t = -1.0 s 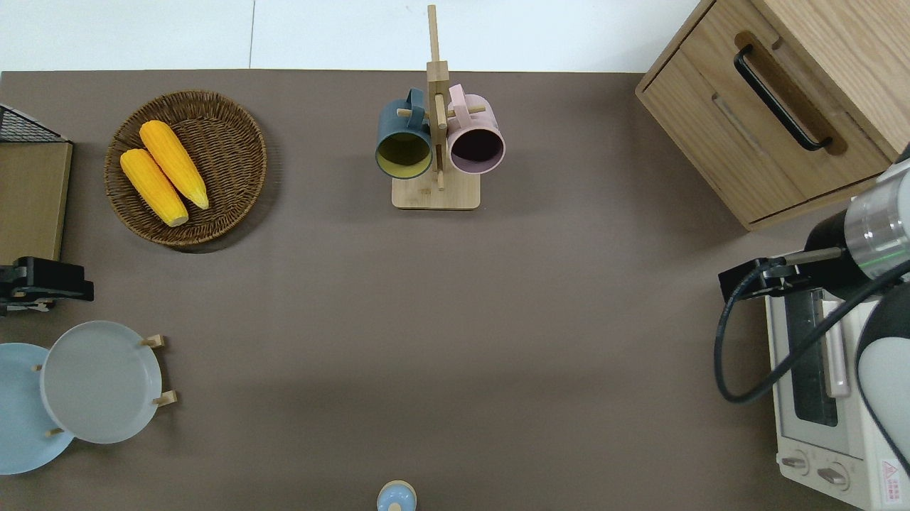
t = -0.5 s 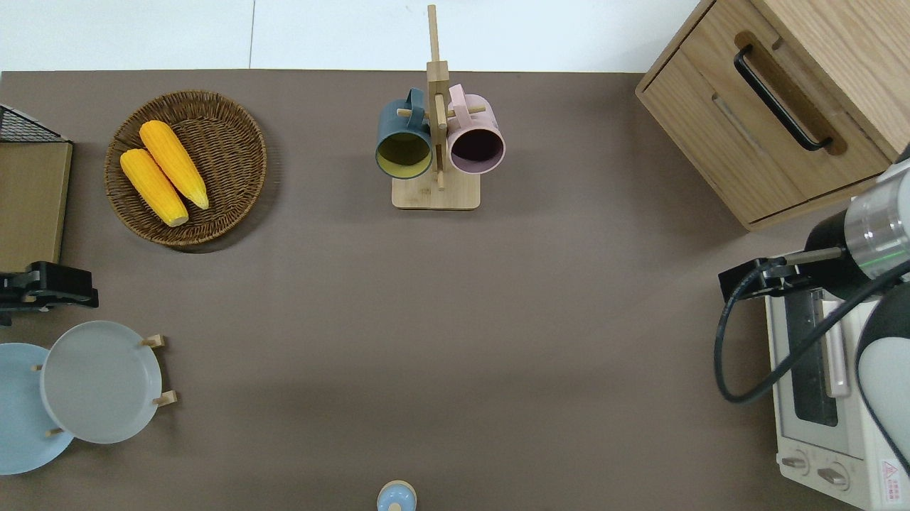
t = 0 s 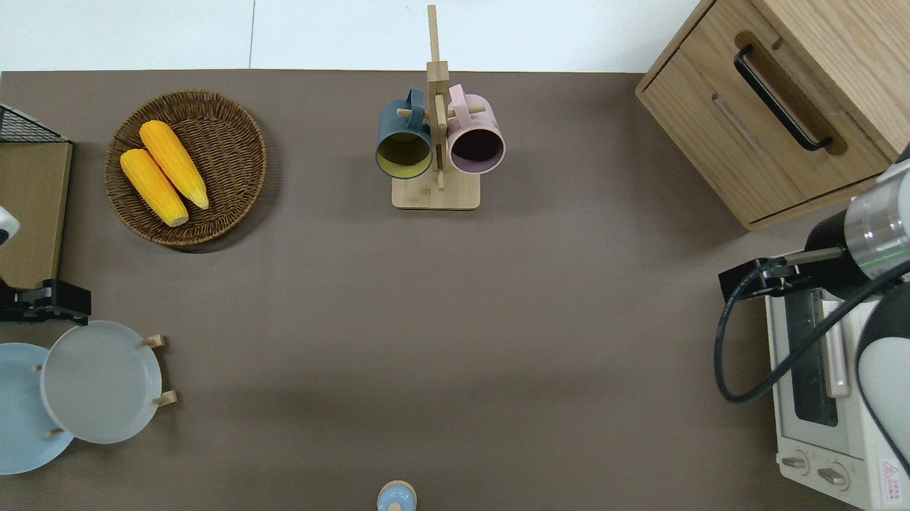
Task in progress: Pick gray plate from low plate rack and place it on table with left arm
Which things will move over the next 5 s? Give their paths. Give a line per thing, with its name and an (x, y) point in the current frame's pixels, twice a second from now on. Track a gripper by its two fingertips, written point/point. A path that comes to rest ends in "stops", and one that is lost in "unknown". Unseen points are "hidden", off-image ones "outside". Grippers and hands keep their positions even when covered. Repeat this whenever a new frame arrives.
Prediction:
gray plate: (101, 382) (101, 382) (101, 382) (102, 382) (101, 382) (93, 380) (77, 382) (134, 365) (202, 346) (249, 338) (263, 353)
robot's left gripper: (80, 320)/outside (63, 353)/outside (82, 377)/(1, 384) (77, 395)/(28, 399) (63, 394)/(47, 396) (56, 392)/(41, 394) (34, 394)/(21, 396) (76, 390)/(64, 393) (164, 360)/(155, 363) (214, 353)/(206, 356) (236, 368)/(225, 372)

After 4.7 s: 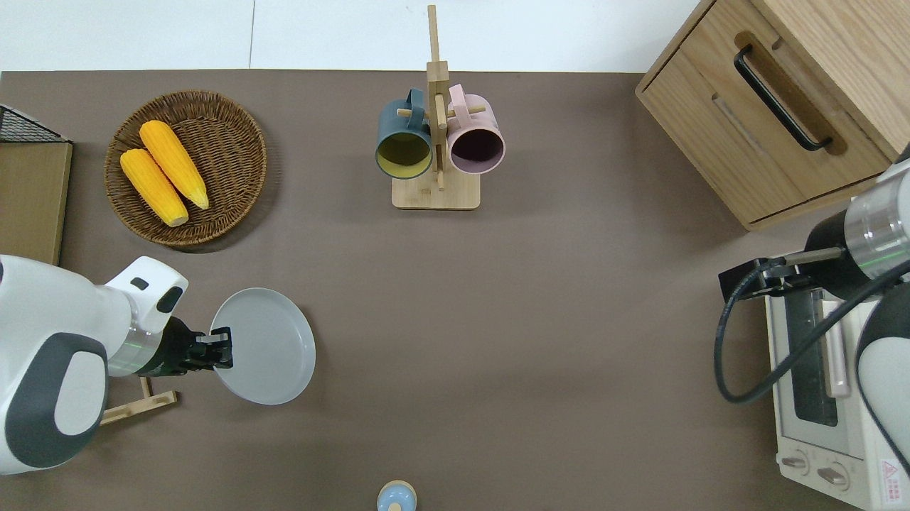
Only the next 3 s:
robot's left gripper: (228, 361)/(220, 364) (242, 368)/(211, 377) (247, 365)/(197, 379) (232, 347)/(174, 364) (181, 309)/(113, 329) (103, 300)/(25, 316) (85, 303)/(4, 317)

